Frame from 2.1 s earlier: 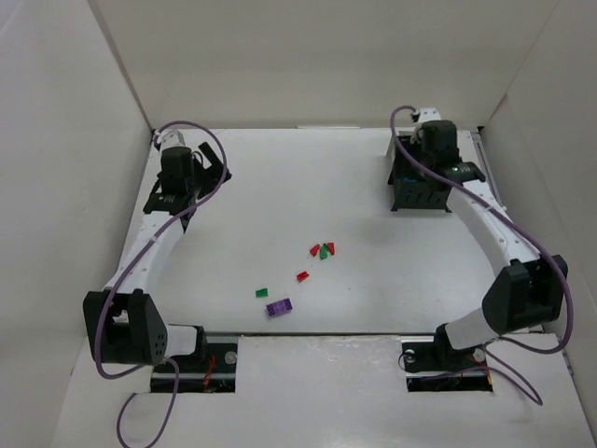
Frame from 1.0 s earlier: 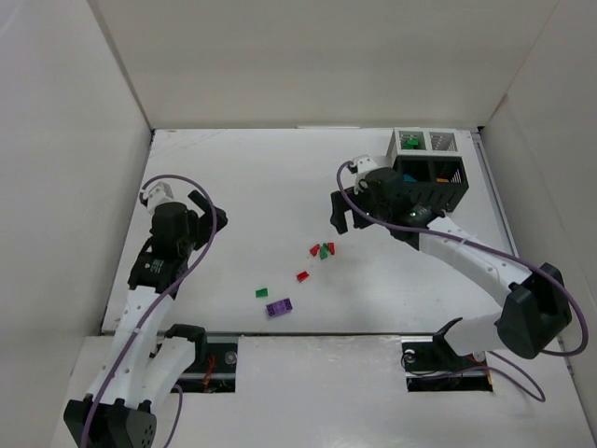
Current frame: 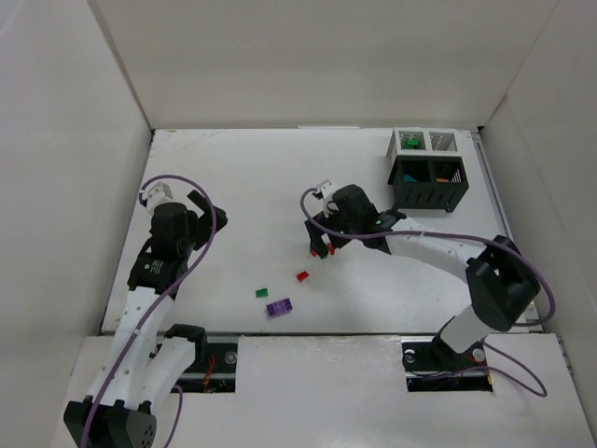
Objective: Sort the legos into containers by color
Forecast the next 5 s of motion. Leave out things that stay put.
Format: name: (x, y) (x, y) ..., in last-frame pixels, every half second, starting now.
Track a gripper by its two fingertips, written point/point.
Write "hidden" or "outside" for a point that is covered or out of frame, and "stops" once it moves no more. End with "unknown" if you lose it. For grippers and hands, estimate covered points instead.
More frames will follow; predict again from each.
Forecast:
red sloped lego: (314, 249) hidden hidden hidden hidden hidden hidden (445, 144) hidden hidden hidden
robot's left gripper: (197, 232)/(223, 211) (198, 235)/(224, 214) (199, 236)/(225, 215) (202, 235)/(227, 214) (206, 194)/(233, 176) (210, 155)/(236, 139) (206, 130)/(233, 114) (214, 127)/(239, 113) (215, 136)/(241, 123) (225, 153)/(252, 143) (227, 189)/(255, 177)
robot's right gripper: (311, 247)/(333, 232) (304, 253)/(319, 240) (311, 249)/(318, 243) (310, 237)/(317, 231) (348, 189)/(358, 186) (411, 145)/(421, 145) (440, 140)/(450, 142) (442, 138)/(457, 142) (431, 144)/(459, 151) (384, 162)/(415, 162) (321, 226)/(342, 216)

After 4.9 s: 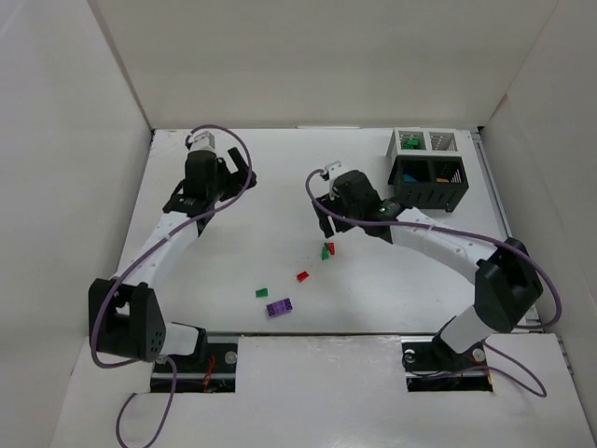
red sloped lego: (331, 248) (331, 248) hidden hidden hidden hidden (437, 146) hidden hidden hidden hidden
robot's left gripper: (226, 186)/(254, 174) (218, 214)/(247, 199) (214, 219)/(243, 203) (210, 222)/(239, 206) (207, 222)/(237, 206) (213, 208)/(244, 193) (226, 192)/(256, 181) (234, 186)/(264, 176) (245, 186)/(274, 177) (242, 232)/(271, 221) (229, 245)/(257, 229)
robot's right gripper: (323, 224)/(344, 213) (335, 244)/(352, 238) (336, 264)/(350, 258) (328, 253)/(339, 248) (333, 244)/(335, 243) (401, 160)/(404, 160) (441, 134)/(445, 135) (435, 141)/(448, 143) (401, 194)/(418, 194) (330, 253)/(345, 245) (300, 278)/(315, 262)

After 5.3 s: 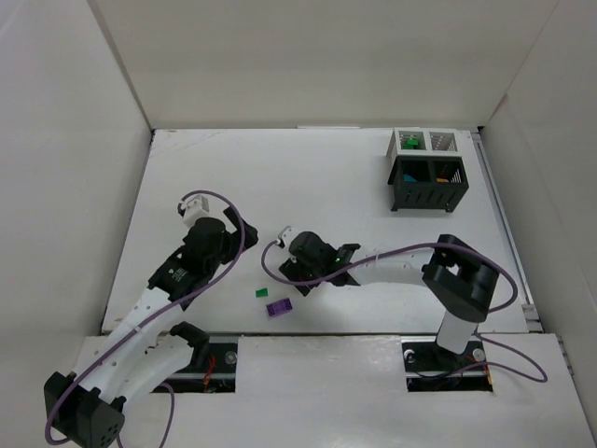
robot's left gripper: (227, 246)/(255, 230) (224, 247)/(251, 230) (225, 250)/(253, 233) (227, 223)/(257, 208) (230, 194)/(259, 181) (235, 184)/(263, 173) (231, 207)/(259, 193) (237, 261)/(262, 243) (239, 278)/(264, 258) (239, 270)/(265, 251) (239, 269)/(266, 251)
robot's right gripper: (297, 284)/(311, 268) (297, 276)/(305, 268) (301, 262)/(308, 255) (352, 172)/(362, 169) (431, 125)/(441, 126) (439, 134)/(454, 136) (401, 146)/(424, 144) (309, 236)/(326, 221) (314, 255)/(329, 246) (321, 255)/(326, 252) (340, 216)/(345, 214)

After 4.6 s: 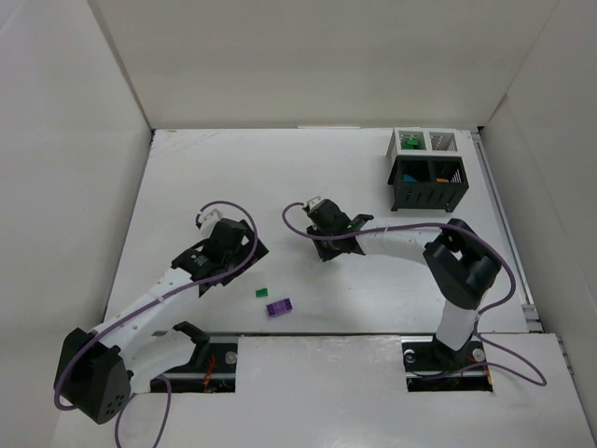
green rectangular lego: (261, 293) (261, 293) (261, 293) (261, 293) (261, 293) (261, 293) (261, 290) hidden hidden (325, 178) (338, 179)
robot's left gripper: (239, 269)/(265, 250) (239, 270)/(267, 253) (243, 274)/(272, 261) (248, 278)/(276, 267) (253, 293)/(279, 286) (256, 294)/(271, 289) (257, 294)/(266, 291) (286, 223)/(295, 221) (308, 185)/(317, 185) (318, 179)/(326, 181) (336, 180)/(341, 184)
robot's right gripper: (321, 254)/(326, 252) (363, 181)/(368, 180) (411, 127)/(417, 127) (404, 136)/(422, 137) (414, 131)/(434, 133) (410, 143)/(430, 144) (411, 153)/(431, 155) (395, 167)/(415, 166) (391, 172)/(411, 166) (387, 179)/(408, 170) (367, 189)/(384, 172)

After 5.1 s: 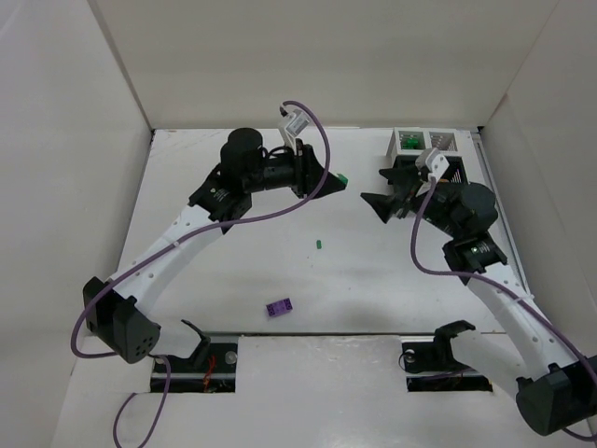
green rectangular lego: (341, 179) (346, 182) (346, 181) (345, 181) (352, 173) hidden hidden (413, 142) (415, 141) hidden (415, 141)
robot's left gripper: (339, 180)/(344, 183) (345, 183)/(348, 186) (346, 181)/(348, 184) (344, 181)/(347, 184) (338, 179)/(348, 190) (301, 168)/(329, 172) (254, 189)/(287, 183) (253, 191)/(285, 185) (248, 196)/(281, 189) (240, 206)/(272, 196) (232, 242)/(262, 228)
robot's right gripper: (361, 193)/(377, 171) (344, 204)/(357, 175) (338, 193)/(350, 169) (334, 186)/(340, 172) (339, 173)/(343, 168) (369, 132)/(373, 129) (420, 126)/(425, 126) (410, 128)/(424, 128) (412, 115)/(419, 114) (393, 144)/(404, 143) (314, 225)/(327, 217)

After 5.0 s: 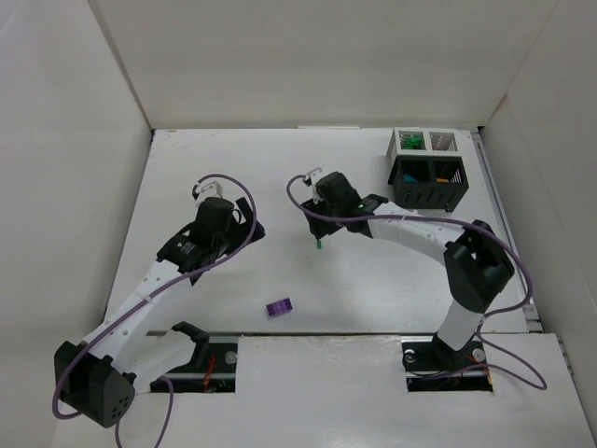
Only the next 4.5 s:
robot's left gripper: (232, 242)/(262, 228) (231, 248)/(260, 233) (231, 248)/(260, 234) (235, 247)/(266, 235) (240, 263)/(270, 251) (251, 281)/(280, 270) (259, 314)/(289, 307) (265, 312)/(290, 312) (275, 308)/(285, 310) (269, 302)/(291, 307)
robot's right gripper: (312, 230)/(326, 222) (312, 247)/(324, 242) (317, 243)/(319, 242) (355, 184)/(357, 184) (408, 131)/(412, 132) (407, 130)/(426, 133) (398, 154)/(416, 155) (397, 157)/(415, 158) (397, 158)/(414, 160) (398, 162)/(415, 163)

